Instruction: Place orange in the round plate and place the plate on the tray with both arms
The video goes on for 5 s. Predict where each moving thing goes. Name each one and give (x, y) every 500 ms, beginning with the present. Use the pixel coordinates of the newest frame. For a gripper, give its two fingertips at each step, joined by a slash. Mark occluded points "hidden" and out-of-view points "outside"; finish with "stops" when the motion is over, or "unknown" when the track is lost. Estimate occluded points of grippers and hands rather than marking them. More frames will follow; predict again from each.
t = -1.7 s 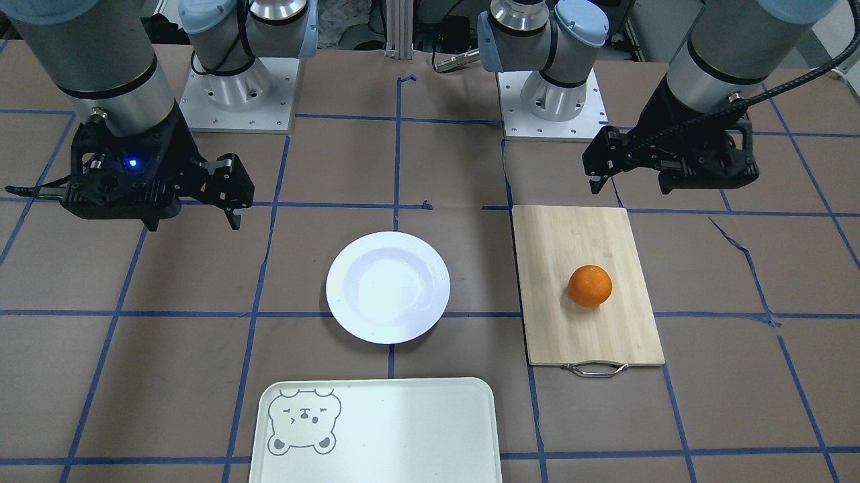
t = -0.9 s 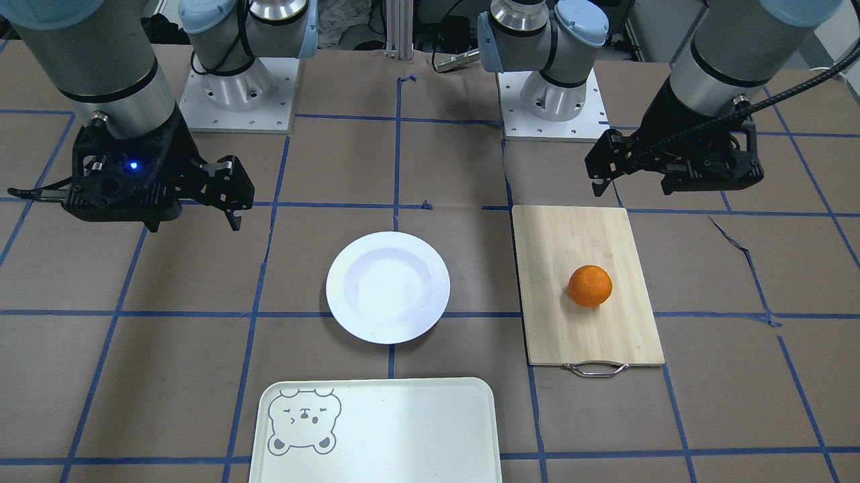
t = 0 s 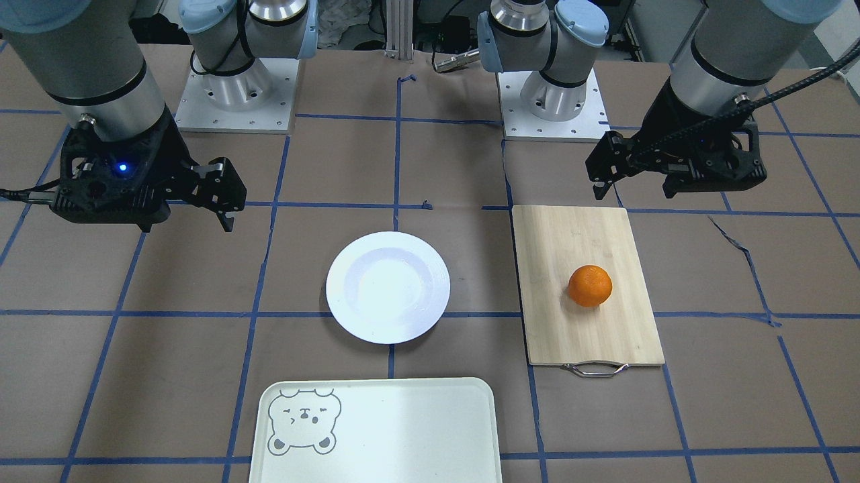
orange: (590, 286) (590, 286) (590, 286) (590, 286) (590, 286) (590, 286) (589, 286) (588, 285) (587, 285) (589, 290) (576, 304)
robot's left gripper: (662, 193)/(599, 195) (664, 194)/(601, 196) (672, 203)/(608, 206) (670, 244)/(609, 249) (660, 272)/(610, 280) (628, 282)/(584, 290) (615, 286)/(571, 290) (607, 289)/(565, 292) (604, 289)/(566, 292) (604, 290)/(571, 294) (603, 307)/(569, 317)

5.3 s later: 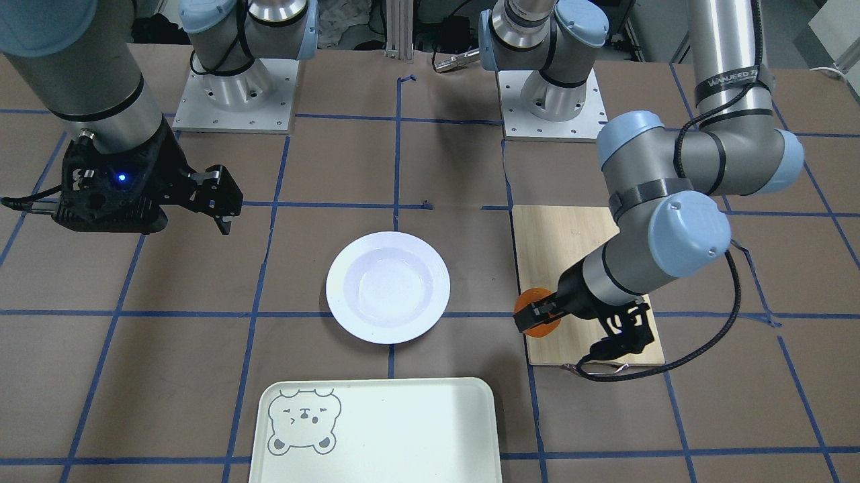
orange: (536, 311) (460, 296) (419, 290) (404, 289) (389, 289) stops
robot's left gripper: (561, 312)/(528, 324) (462, 295)/(428, 309) (426, 282)/(391, 296) (411, 277)/(378, 291) (406, 278)/(373, 293) (413, 284)/(370, 303) (476, 300)/(428, 315) (580, 291)/(529, 305) (638, 257)/(585, 275) (654, 241)/(597, 252) (653, 210)/(594, 214)
robot's right gripper: (228, 230)/(157, 230) (227, 231)/(156, 230) (227, 231)/(157, 230) (231, 231)/(161, 231) (232, 238)/(165, 239) (242, 251)/(178, 253) (284, 279)/(230, 282) (333, 283)/(292, 289) (352, 283)/(315, 287) (367, 278)/(331, 283) (371, 277)/(339, 282)

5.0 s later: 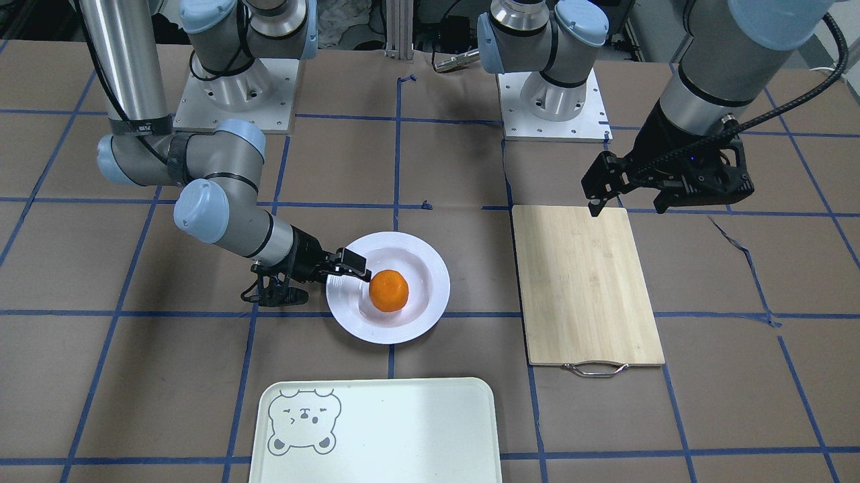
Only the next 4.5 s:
orange: (388, 290) (388, 290) (389, 297) (389, 312) (387, 374) (385, 435) (384, 462) stops
round white plate: (388, 287) (388, 287) (388, 293) (388, 307) (386, 361) (384, 415) (383, 440) stops
robot's left gripper: (653, 210)/(594, 214) (655, 206)/(595, 209) (655, 200)/(595, 204) (652, 199)/(591, 201) (650, 200)/(589, 198) (652, 199)/(590, 197) stops
robot's right gripper: (371, 277)/(339, 282) (366, 280)/(348, 282) (360, 281)/(357, 282) (354, 306)/(352, 306) (348, 393)/(345, 393) (347, 428)/(344, 427) (338, 445)/(312, 438) (284, 441)/(229, 432) (226, 303)/(154, 298) (234, 234)/(163, 234)

